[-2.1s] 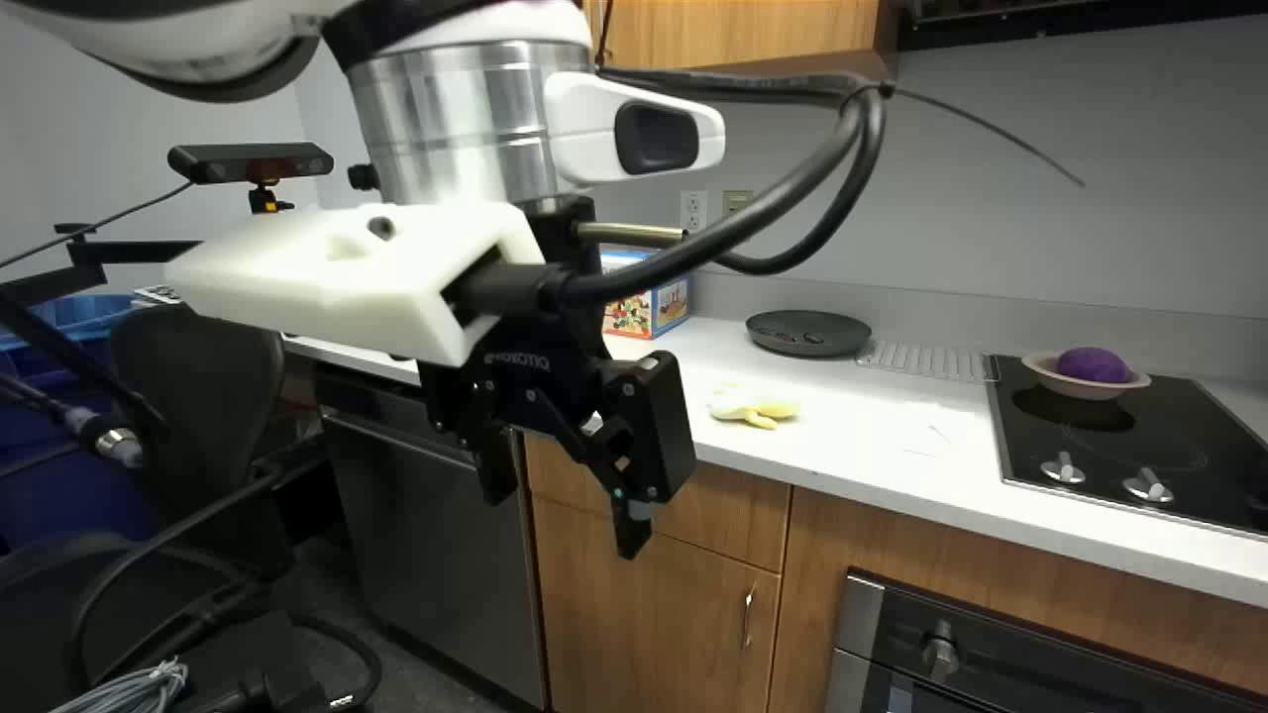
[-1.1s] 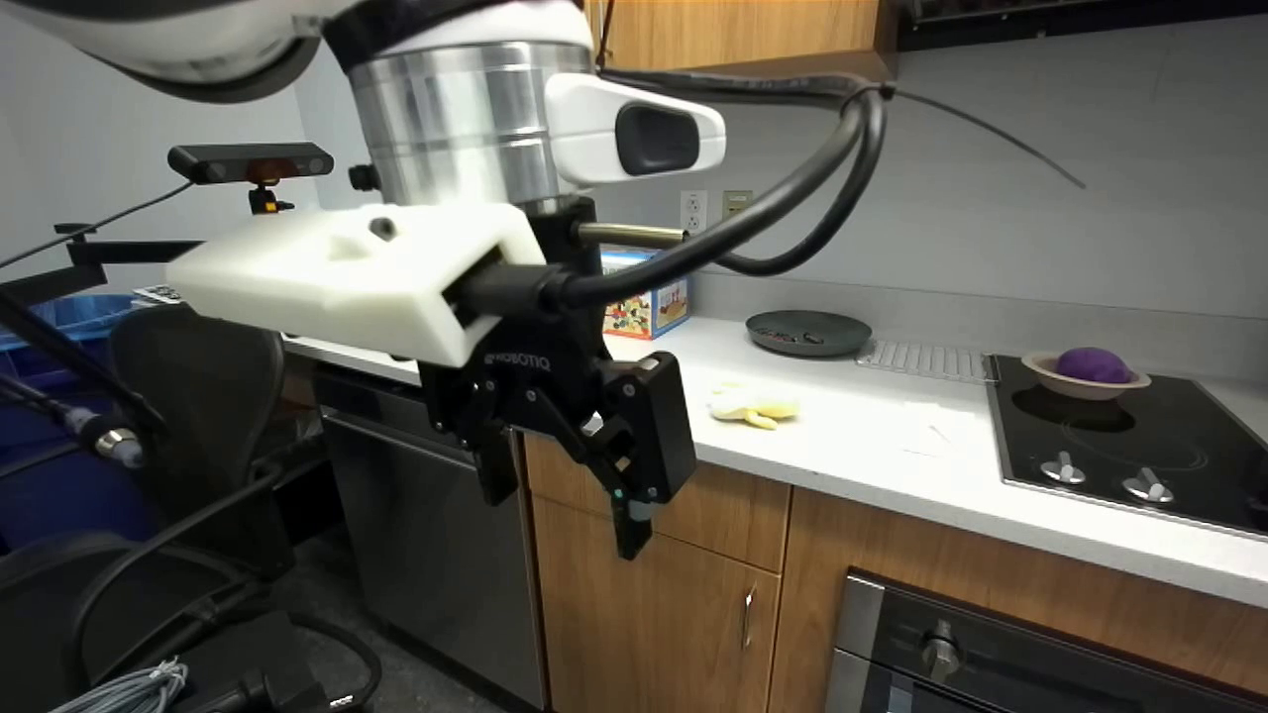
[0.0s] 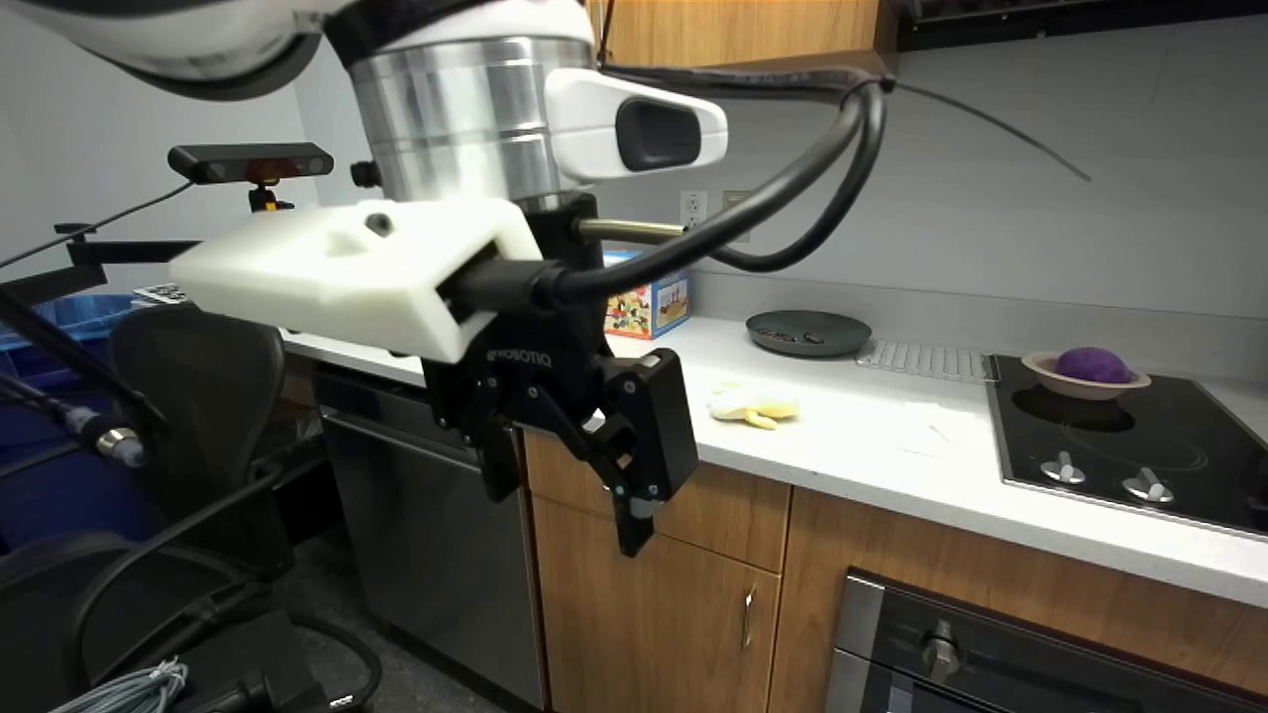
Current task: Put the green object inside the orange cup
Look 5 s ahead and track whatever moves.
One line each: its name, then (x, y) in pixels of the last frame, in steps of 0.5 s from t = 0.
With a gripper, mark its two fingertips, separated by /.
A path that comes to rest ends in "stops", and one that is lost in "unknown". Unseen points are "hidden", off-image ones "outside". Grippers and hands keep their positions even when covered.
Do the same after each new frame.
gripper: (634, 543)/(512, 496) (644, 534)/(522, 490) (644, 534)/(522, 490) (644, 534)/(522, 490) (643, 534)/(522, 490) (673, 405)/(554, 378) (680, 382)/(562, 358) (698, 367)/(578, 351) (707, 339)/(600, 334) (715, 318)/(614, 316) (716, 317)/(615, 316)

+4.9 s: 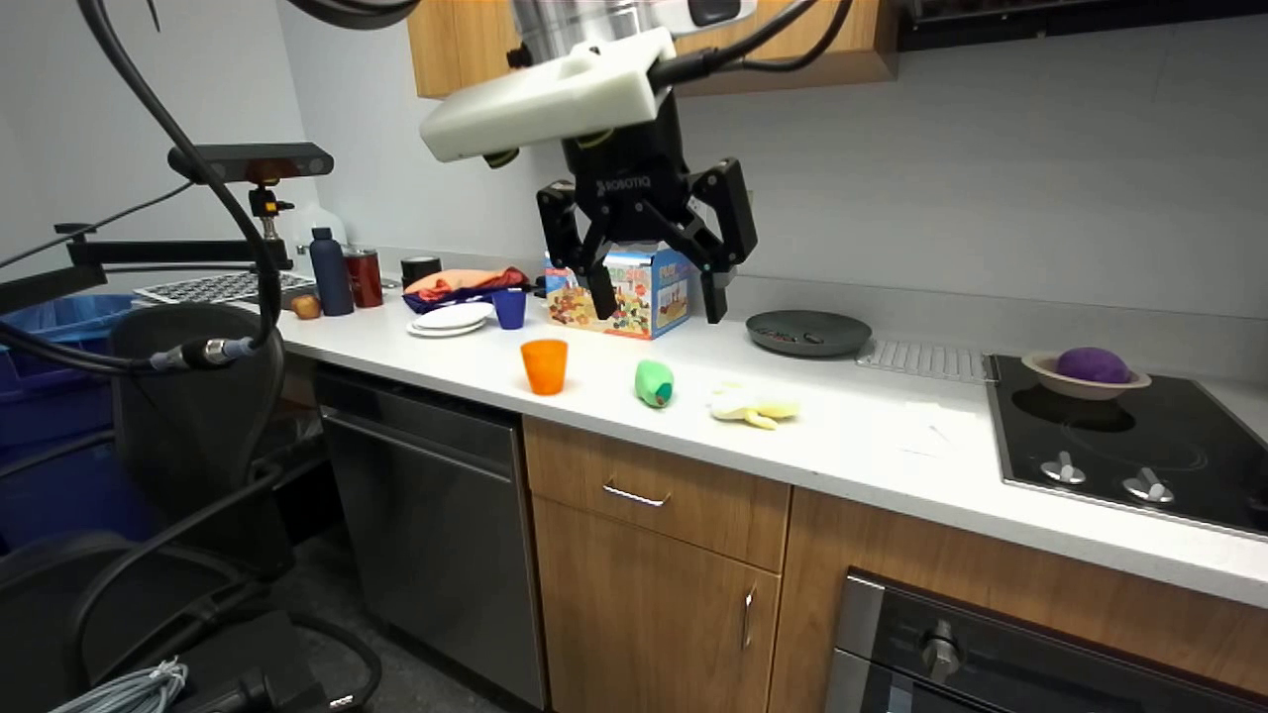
gripper: (716, 317)/(615, 316) (719, 319)/(618, 316) (694, 286)/(615, 278) (672, 327)/(605, 318) (678, 332)/(613, 324) (683, 329)/(619, 322) (663, 337)/(605, 331) (684, 353)/(626, 353) (678, 368)/(621, 368) (684, 369)/(629, 371) (671, 373)/(641, 374)

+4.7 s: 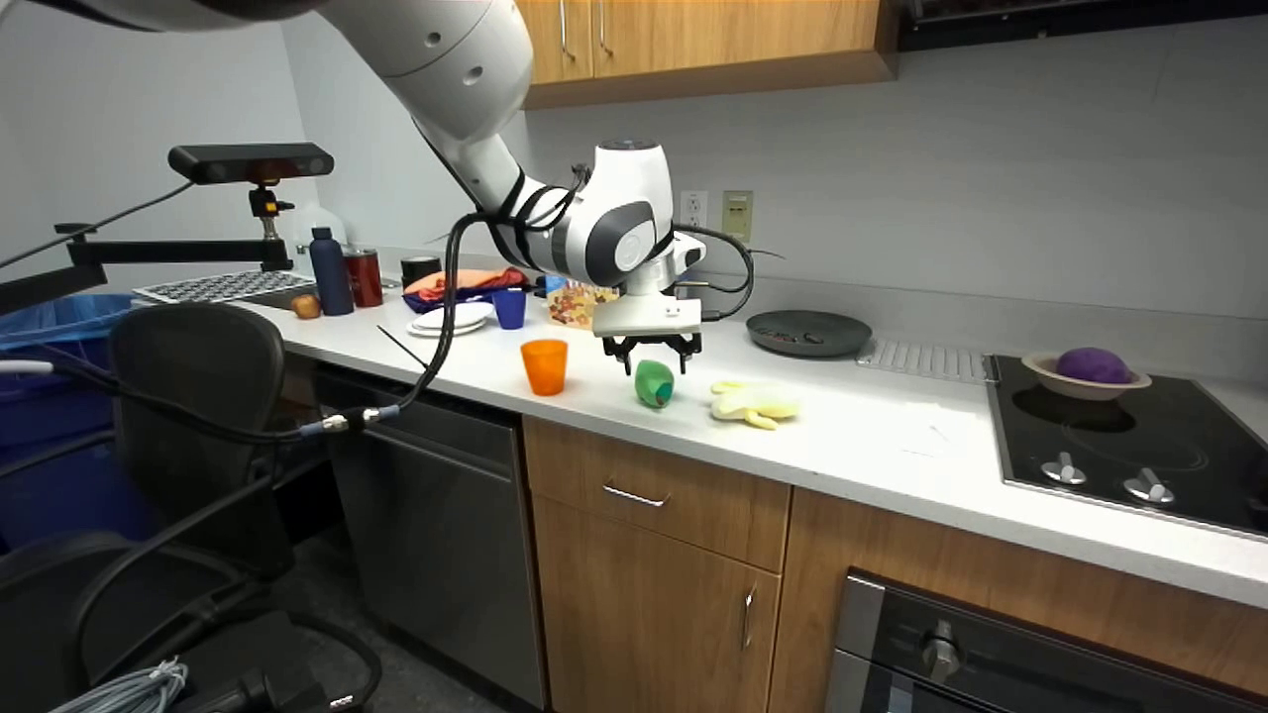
green plush toy: (654, 384) (656, 383) (658, 381) (660, 380) (660, 380) (660, 380) (660, 380) (658, 374) (648, 349) (622, 320) (592, 309)
gripper: (682, 369)/(631, 371) (667, 373)/(647, 374) (655, 354)/(655, 354) (652, 317)/(642, 318) (684, 343)/(643, 346) (687, 370)/(634, 370) (682, 380)/(640, 380) (667, 381)/(654, 381) (652, 354)/(646, 354) (633, 316)/(627, 316) (598, 311)/(592, 311)

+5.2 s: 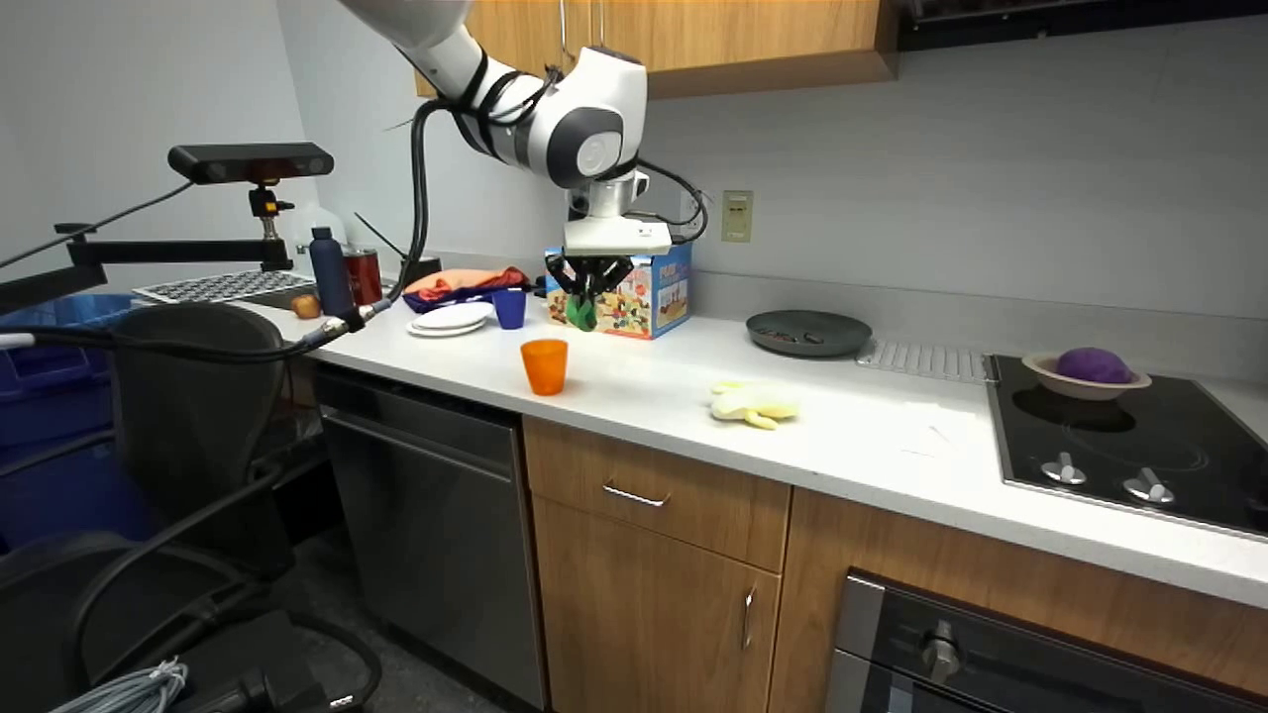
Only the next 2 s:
green plush toy: (580, 309) (554, 320) (550, 327) (547, 333) (545, 339)
gripper: (590, 312)/(584, 312) (563, 322)/(557, 322) (550, 330)/(544, 330) (555, 331)/(533, 333) (573, 322)/(523, 327)

